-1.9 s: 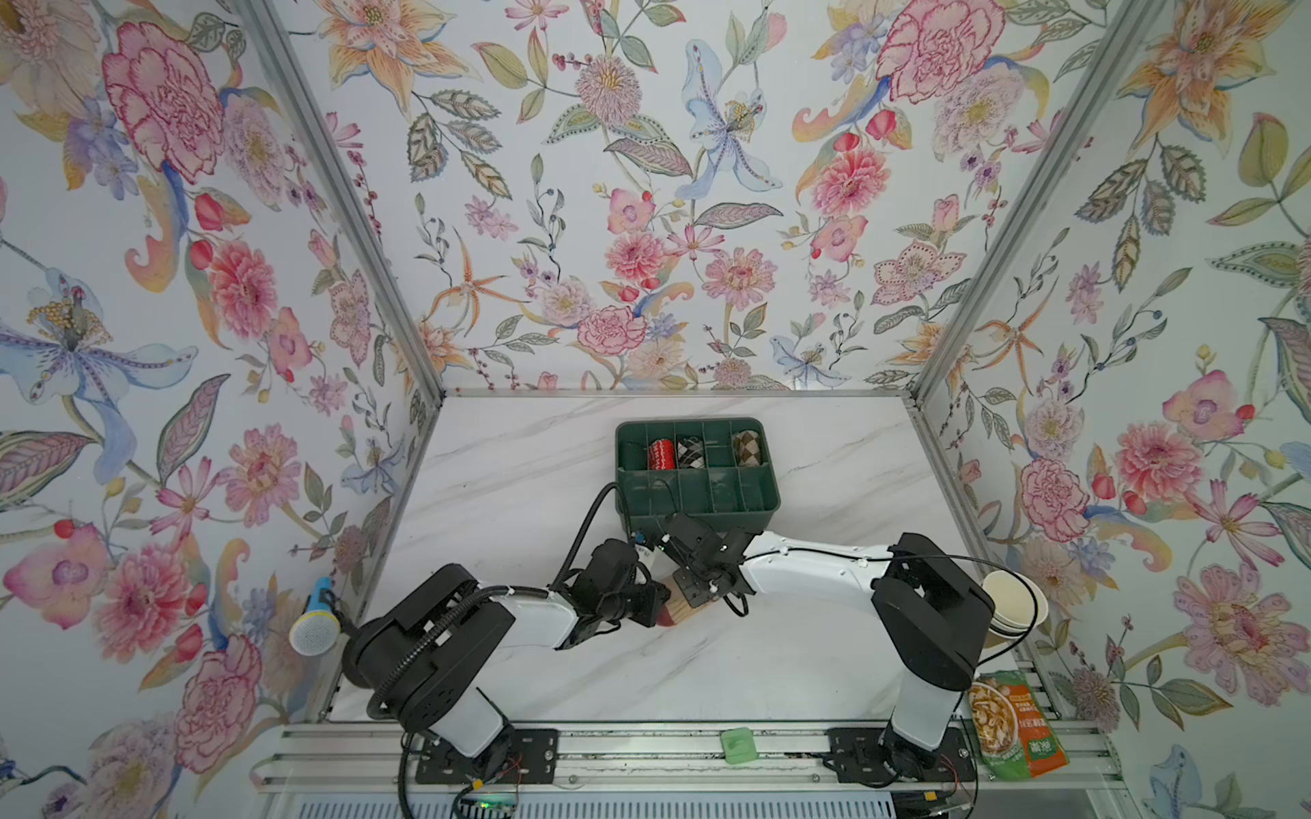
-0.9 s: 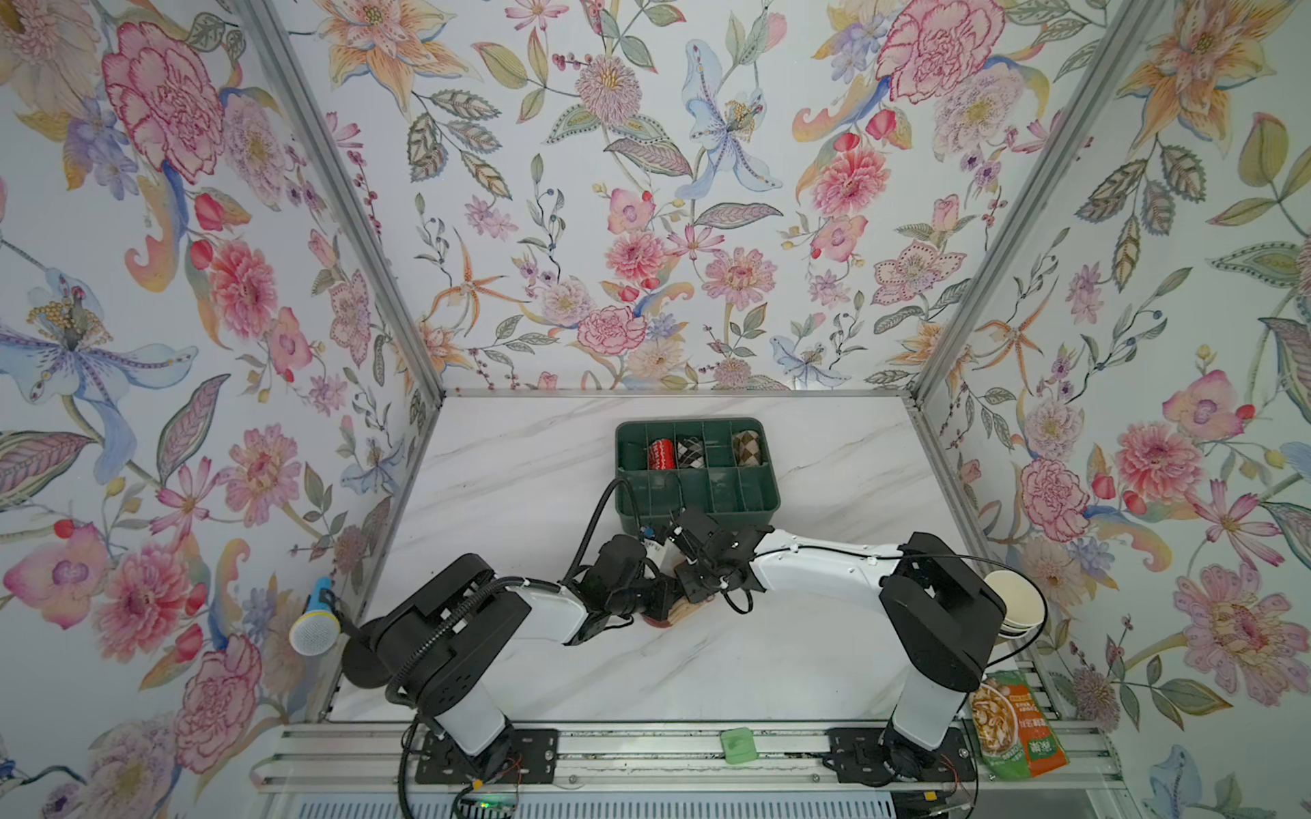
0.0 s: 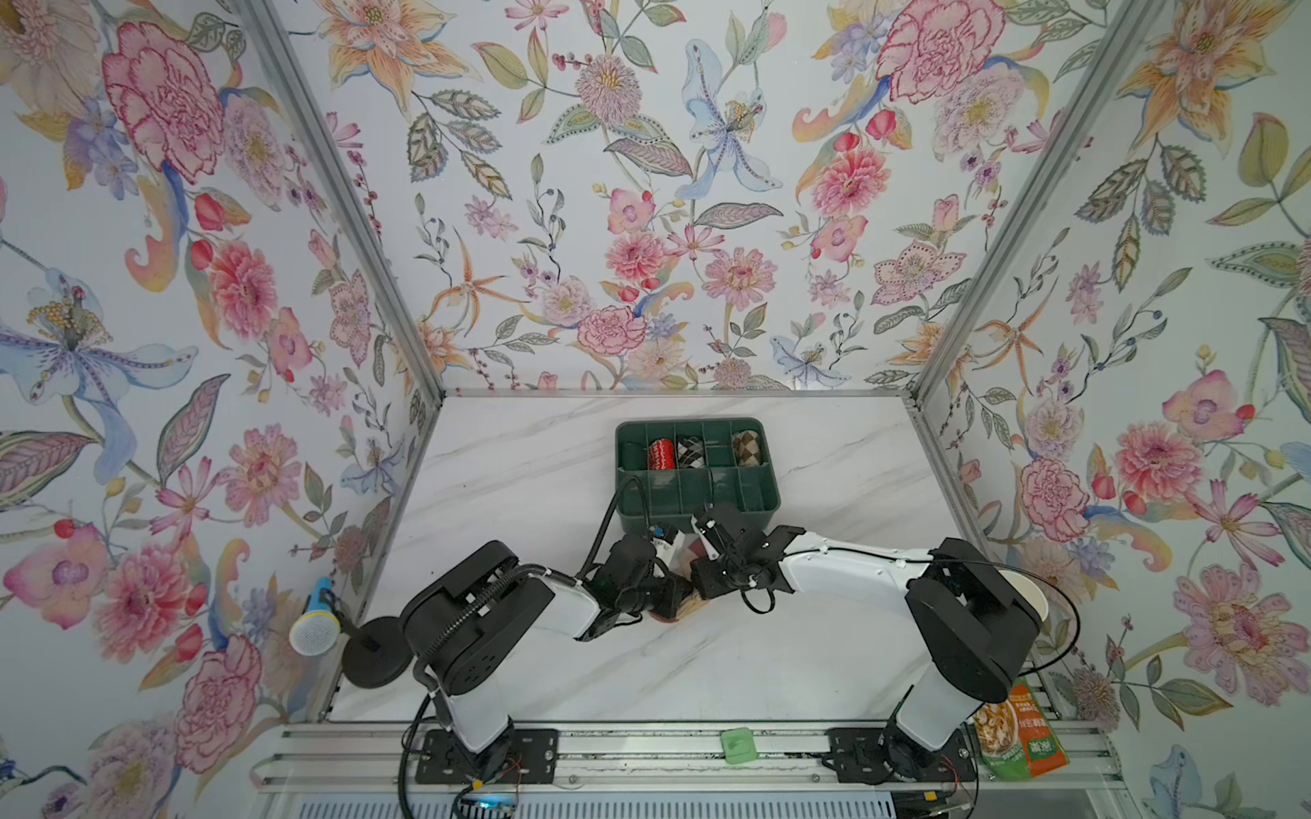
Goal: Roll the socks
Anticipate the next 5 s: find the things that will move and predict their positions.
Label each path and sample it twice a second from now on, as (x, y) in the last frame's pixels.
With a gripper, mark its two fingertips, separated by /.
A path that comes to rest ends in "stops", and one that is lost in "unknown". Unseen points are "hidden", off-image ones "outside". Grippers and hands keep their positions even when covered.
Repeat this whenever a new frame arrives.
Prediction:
robot's left gripper: (692, 588)/(692, 589) (694, 585)/(695, 585) (695, 583)/(696, 583) (687, 581)/(688, 581) (678, 578)/(679, 579) (670, 574)/(671, 575) (652, 572)/(662, 578) (641, 578)/(642, 579) (656, 595)/(657, 595) (664, 614)/(664, 614) (651, 600)/(652, 600)
robot's right gripper: (692, 581)/(716, 573) (716, 560)/(740, 556) (709, 564)/(732, 560) (690, 563)/(709, 559) (680, 570)/(697, 566) (674, 560)/(675, 560) (676, 567)/(677, 566) (684, 572)/(685, 571) stops

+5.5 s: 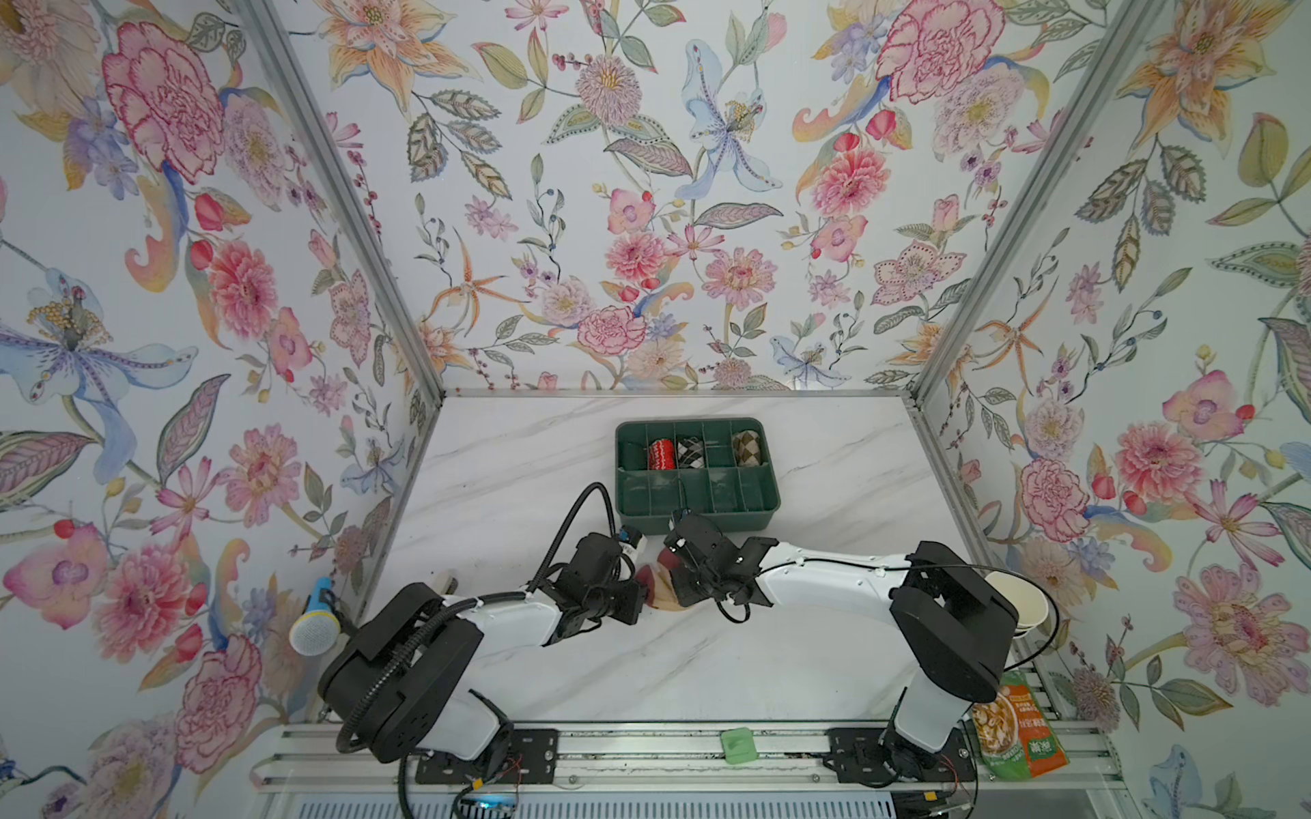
robot's left gripper: (645, 592)/(647, 593) (659, 571)/(663, 573) (673, 581)/(676, 582) (674, 595)/(675, 595) (674, 597)/(675, 597) (672, 594)/(673, 595) (673, 592)/(674, 593) (674, 590)/(674, 591) (674, 586)/(674, 587) (672, 578)/(673, 579) (669, 575)/(670, 576)
robot's right gripper: (684, 579)/(686, 578) (683, 581)/(685, 581) (679, 586)/(681, 585) (677, 587)/(681, 586) (672, 590)/(689, 585) (698, 571)/(715, 570) (690, 583)/(704, 587) (685, 580)/(696, 586) (678, 578)/(689, 584) (674, 573)/(681, 575) (676, 572)/(682, 574)

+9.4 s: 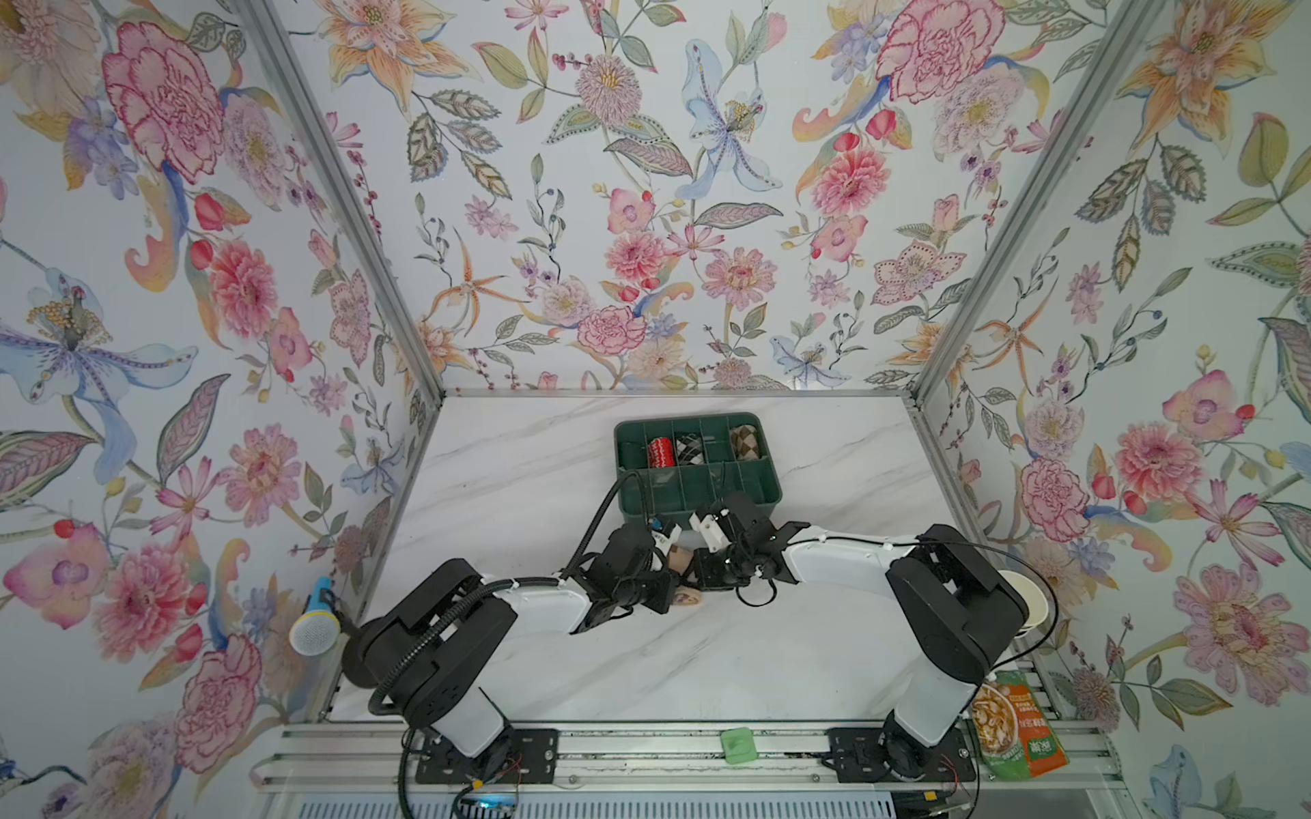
robot's right gripper: (683, 582)/(691, 582) (689, 578)/(710, 577) (719, 578)/(734, 577) (711, 580)/(726, 578) (705, 580)/(720, 578) (692, 578)/(707, 576) (674, 571)/(689, 568) (669, 568)/(682, 567) (681, 567)/(697, 566) (705, 563)/(720, 564) (690, 568)/(703, 570)

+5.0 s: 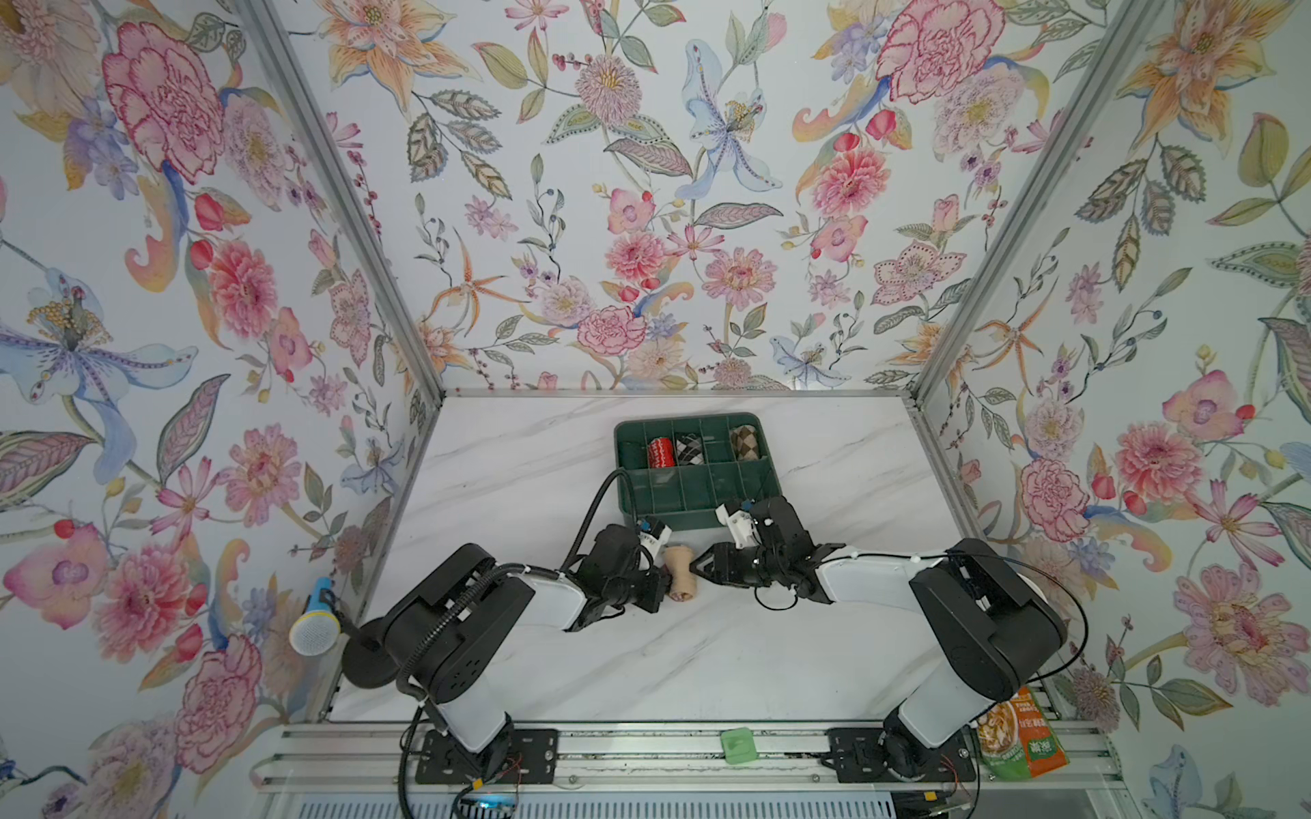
robot's left gripper: (674, 583)/(675, 584) (674, 583)/(675, 584) (673, 583)/(674, 583) (671, 581)/(672, 582) (669, 579)/(670, 579) (664, 578)/(665, 578) (655, 578)/(659, 580) (637, 586)/(642, 587) (641, 569)/(642, 569) (664, 577)/(665, 577) (669, 584)/(670, 584)
robot's right gripper: (690, 568)/(703, 570) (685, 570)/(698, 574) (679, 571)/(691, 575) (671, 570)/(683, 573) stops

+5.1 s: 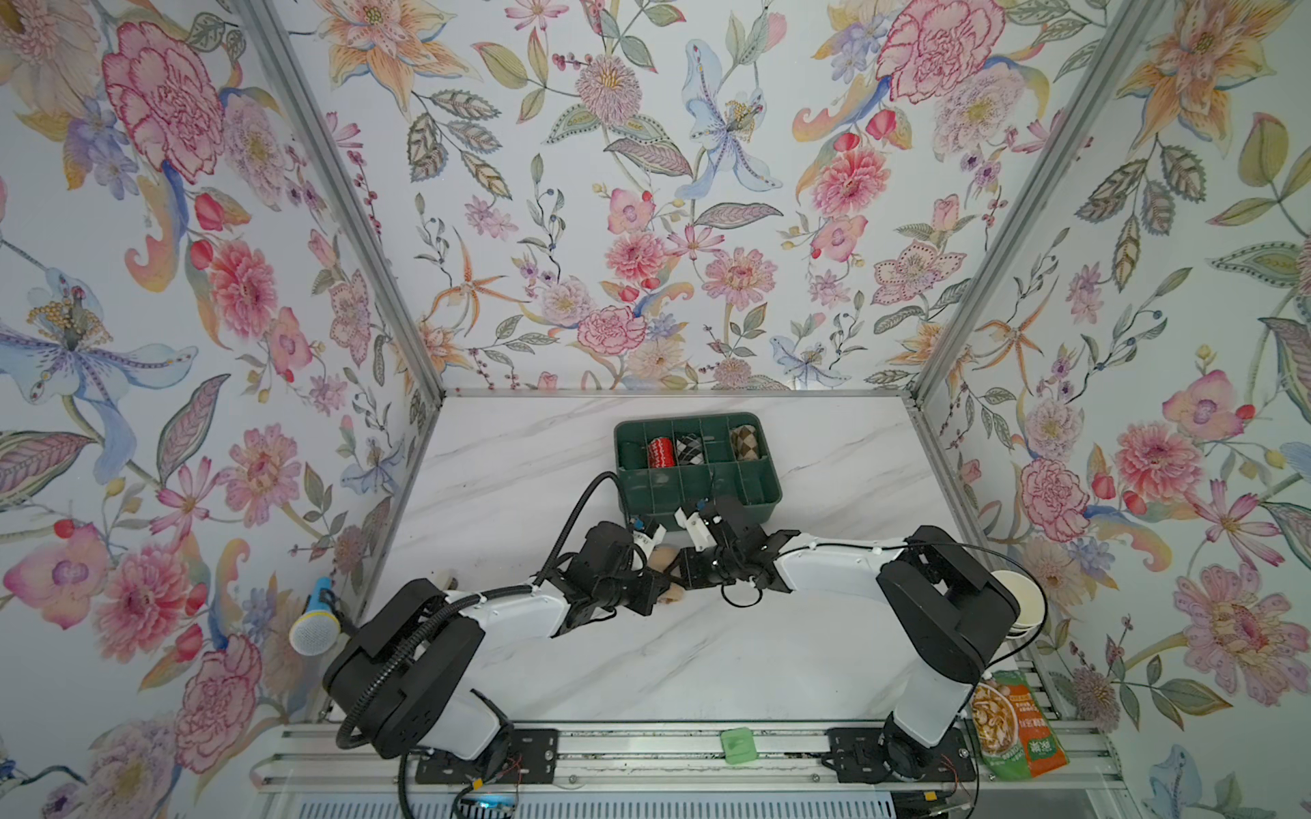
beige and maroon sock: (666, 573) (670, 567) (670, 563) (666, 561) (661, 559) (657, 558) (652, 557) (651, 559) (658, 568) (694, 541) (749, 475)
robot's left gripper: (668, 585)/(669, 585) (670, 578)/(671, 578) (669, 574)/(670, 575) (667, 574)/(668, 574) (663, 570)/(664, 570) (657, 576)/(658, 577) (646, 580)/(647, 581) (612, 554)/(613, 554) (612, 549)/(613, 549) (605, 538)/(606, 539) (599, 530)/(600, 530)
robot's right gripper: (666, 575)/(673, 575) (670, 569)/(677, 568) (668, 565)/(682, 564) (666, 564)/(686, 564) (661, 559)/(682, 558) (649, 562)/(671, 559) (651, 565)/(665, 562) (651, 568)/(661, 566) (657, 574)/(667, 572) (680, 559)/(691, 557) (752, 481)/(764, 481)

